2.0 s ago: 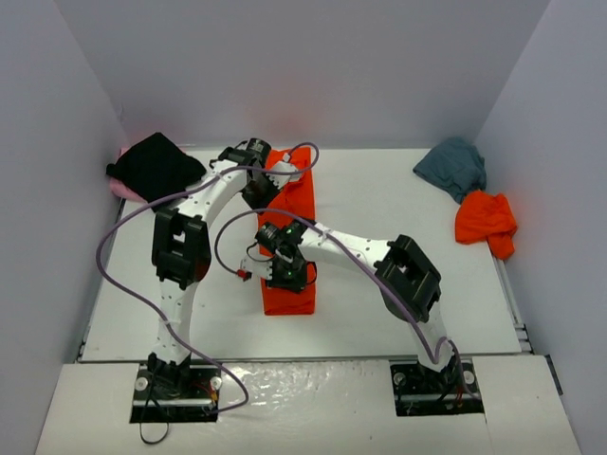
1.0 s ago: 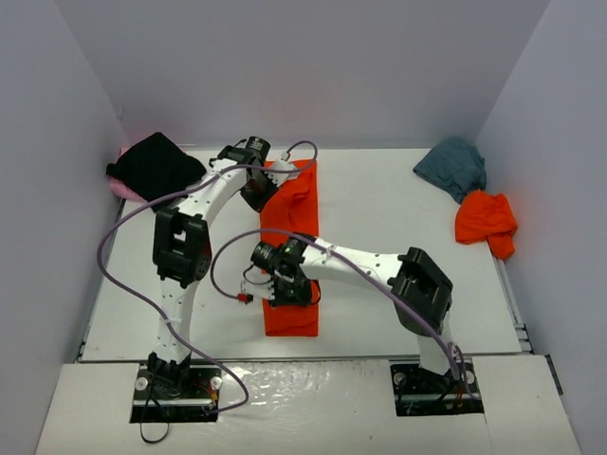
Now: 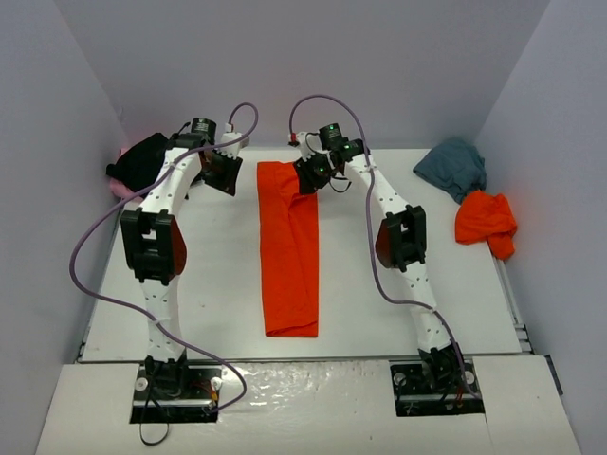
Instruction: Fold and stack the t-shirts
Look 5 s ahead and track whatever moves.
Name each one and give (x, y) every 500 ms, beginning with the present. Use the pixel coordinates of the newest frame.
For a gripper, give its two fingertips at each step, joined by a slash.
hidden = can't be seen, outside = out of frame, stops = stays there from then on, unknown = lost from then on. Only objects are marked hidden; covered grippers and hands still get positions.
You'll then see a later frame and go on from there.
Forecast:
right gripper: (295, 167)/(303, 193) (315, 159)/(311, 176) (319, 166)/(313, 185) (320, 163)/(313, 182) (321, 160)/(313, 179) (318, 160)/(310, 179) (313, 162)/(305, 181) (311, 165)/(303, 184) (313, 165)/(305, 184) (314, 171)/(307, 187) (313, 176)/(307, 188)

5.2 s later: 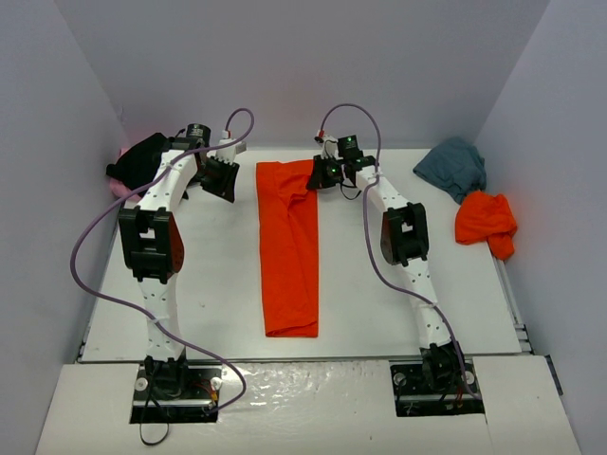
orange t-shirt: (289, 246) (289, 246) (289, 246) (289, 246) (293, 243) (300, 240) stops
left gripper: (234, 202)/(229, 199) (234, 202)/(229, 199) (234, 202)/(229, 199) (234, 202)/(229, 199) (234, 204)/(229, 201) (238, 204)/(232, 202) (264, 220)/(259, 217) (299, 249)/(295, 247) stops
right gripper: (312, 178)/(307, 189) (310, 183)/(307, 189) (310, 185)/(308, 189) (309, 174)/(307, 178) (315, 170)/(313, 174) (324, 162)/(322, 166) (322, 164)/(320, 167) (324, 165)/(322, 169) (328, 167)/(326, 170) (333, 170)/(331, 173) (340, 168)/(339, 172)

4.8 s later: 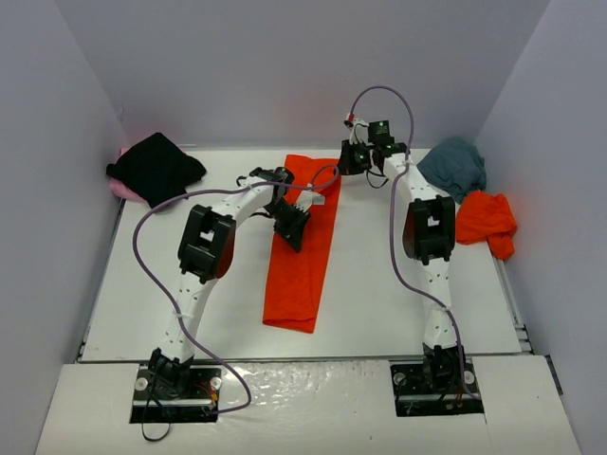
orange t-shirt: (302, 241) (306, 242) (309, 244) (308, 245) (308, 245) (312, 244) (312, 244) (312, 244) (310, 245) (311, 251) (312, 258)
left gripper: (301, 251)/(296, 250) (302, 252)/(297, 251) (302, 252)/(298, 251) (302, 252)/(297, 251) (302, 252)/(297, 251) (302, 252)/(297, 251) (298, 249)/(294, 248) (282, 252)/(277, 251) (278, 263)/(273, 262) (290, 270)/(285, 269) (304, 271)/(300, 270)
right gripper: (337, 171)/(335, 174) (345, 165)/(343, 169) (352, 165)/(350, 168) (363, 182)/(361, 186) (371, 196)/(371, 200) (377, 200)/(379, 207) (378, 165)/(384, 179) (362, 177)/(369, 195) (355, 180)/(362, 197) (337, 178)/(345, 194) (314, 179)/(327, 194)

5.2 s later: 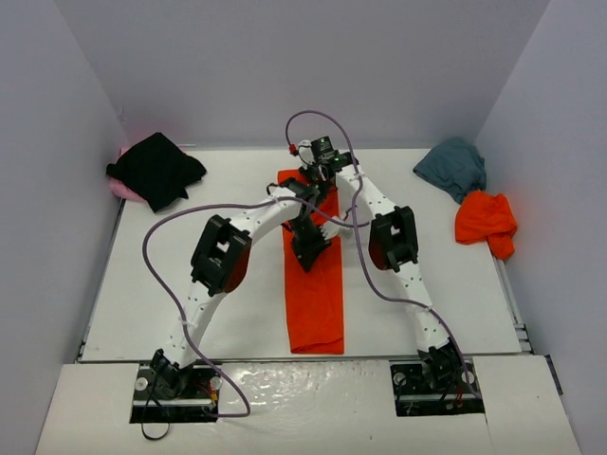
orange t-shirt: (313, 261) (314, 261) (314, 261) (312, 258) (308, 242) (306, 233) (306, 233) (306, 233) (305, 235) (304, 239) (303, 240)
left gripper: (309, 271)/(304, 270) (303, 243)/(298, 242) (303, 243)/(298, 242) (300, 246)/(296, 245) (298, 228)/(293, 227) (284, 206)/(279, 205) (222, 188)/(215, 190) (226, 211)/(218, 211) stops
right gripper: (306, 179)/(321, 193) (314, 172)/(328, 187) (332, 167)/(348, 185) (353, 214)/(375, 227) (340, 255)/(365, 260) (310, 267)/(335, 283) (280, 300)/(315, 306) (273, 313)/(309, 316) (269, 319)/(302, 322) (267, 321)/(294, 322) (274, 321)/(285, 322)

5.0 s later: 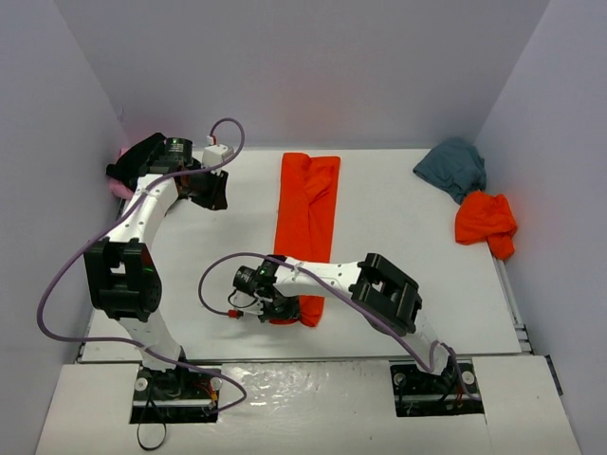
orange t-shirt: (303, 239) (297, 259) (291, 261) (294, 240) (298, 233) (302, 215) stops
left gripper: (227, 209)/(219, 209) (229, 209)/(221, 209) (230, 207)/(223, 208) (234, 208)/(228, 209) (242, 211)/(235, 211) (238, 199)/(230, 201) (244, 195)/(235, 196) (249, 199)/(241, 198) (230, 193)/(223, 193) (214, 190)/(206, 191) (211, 191)/(203, 193)
right gripper: (275, 319)/(285, 320) (263, 341)/(272, 342) (258, 318)/(266, 320) (278, 229)/(286, 231) (283, 232)/(291, 234) (280, 211)/(290, 216) (279, 205)/(304, 216) (272, 231)/(306, 245) (264, 256)/(298, 269) (261, 268)/(296, 279) (257, 274)/(292, 284)

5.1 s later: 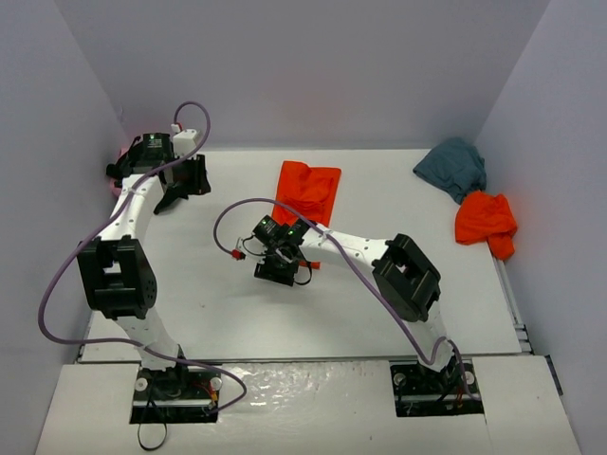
orange t-shirt: (302, 215) (302, 215) (302, 229) (302, 242) (299, 257) (295, 264) (299, 255) (296, 249) (297, 233) (303, 218) (308, 204)
right gripper: (255, 276)/(291, 285) (258, 271)/(294, 280) (268, 281)/(294, 287) (279, 290)/(295, 294) (281, 292)/(290, 294) (279, 267)/(286, 269) (293, 233)/(300, 236) (290, 228)/(297, 231) (296, 210)/(303, 213) (306, 195)/(313, 198) (316, 180)/(324, 183)

